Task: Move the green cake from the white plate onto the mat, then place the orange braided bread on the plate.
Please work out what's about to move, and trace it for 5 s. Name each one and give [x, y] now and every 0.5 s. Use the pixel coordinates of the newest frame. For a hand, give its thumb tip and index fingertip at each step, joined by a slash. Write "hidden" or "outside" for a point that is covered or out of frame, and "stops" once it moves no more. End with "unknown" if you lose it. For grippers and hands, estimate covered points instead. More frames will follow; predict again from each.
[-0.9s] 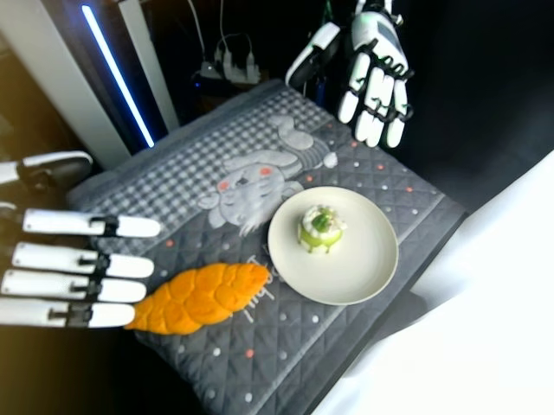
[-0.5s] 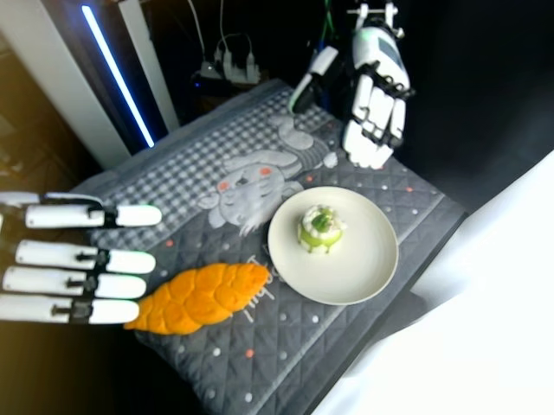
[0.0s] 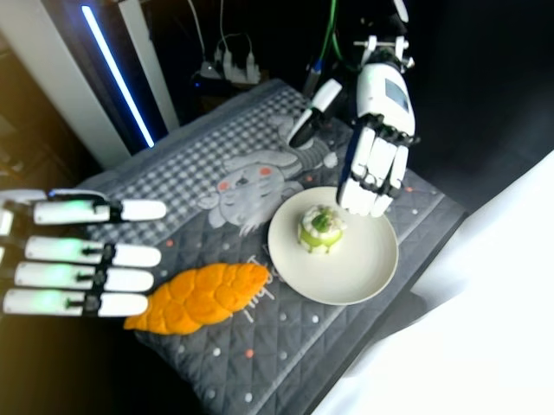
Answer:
green cake: [320, 229] [320, 229] [320, 229] [320, 229] [319, 228] [313, 215] [303, 172] [291, 137] [273, 144] [271, 154] [271, 155]
left robot hand: [106, 200]/[165, 209] [109, 202]/[173, 207] [111, 193]/[176, 200] [112, 187]/[178, 195] [114, 183]/[178, 193] [111, 172]/[177, 197] [114, 166]/[180, 198] [119, 157]/[188, 202] [121, 161]/[187, 196] [122, 176]/[186, 195] [153, 189]/[232, 211]
right robot hand: [291, 144]/[344, 205] [287, 176]/[330, 239] [292, 189]/[328, 251] [300, 202]/[331, 261] [303, 206]/[333, 258] [299, 200]/[325, 231] [290, 156]/[314, 189] [278, 124]/[297, 153] [260, 131]/[279, 159] [259, 118]/[267, 178] [259, 96]/[275, 143]

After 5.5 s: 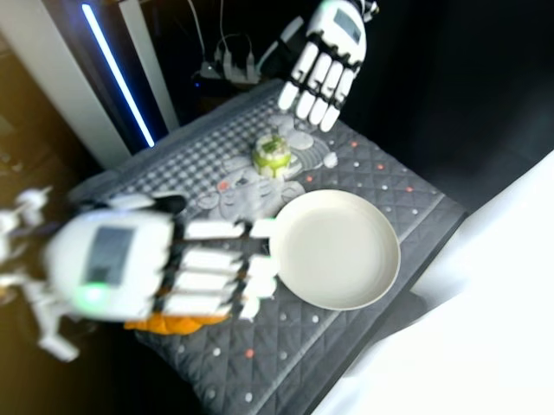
orange braided bread: [197, 298] [197, 298] [197, 298] [197, 298] [197, 298] [199, 298] [186, 282] [180, 220] [235, 195] [279, 230] [306, 227]
left robot hand: [184, 202]/[278, 227] [183, 214]/[273, 254] [178, 230]/[255, 292] [180, 247]/[253, 303] [183, 257]/[253, 315] [186, 274]/[243, 319] [171, 268]/[226, 302] [169, 210]/[223, 230] [229, 174]/[277, 203] [288, 213]/[329, 236] [315, 213]/[359, 236]
right robot hand: [259, 73]/[283, 107] [267, 67]/[286, 90] [274, 57]/[300, 68] [275, 56]/[297, 69] [272, 55]/[294, 74] [270, 53]/[293, 76] [272, 57]/[297, 73] [274, 61]/[297, 73] [272, 64]/[293, 80] [257, 72]/[265, 88] [245, 75]/[245, 89]

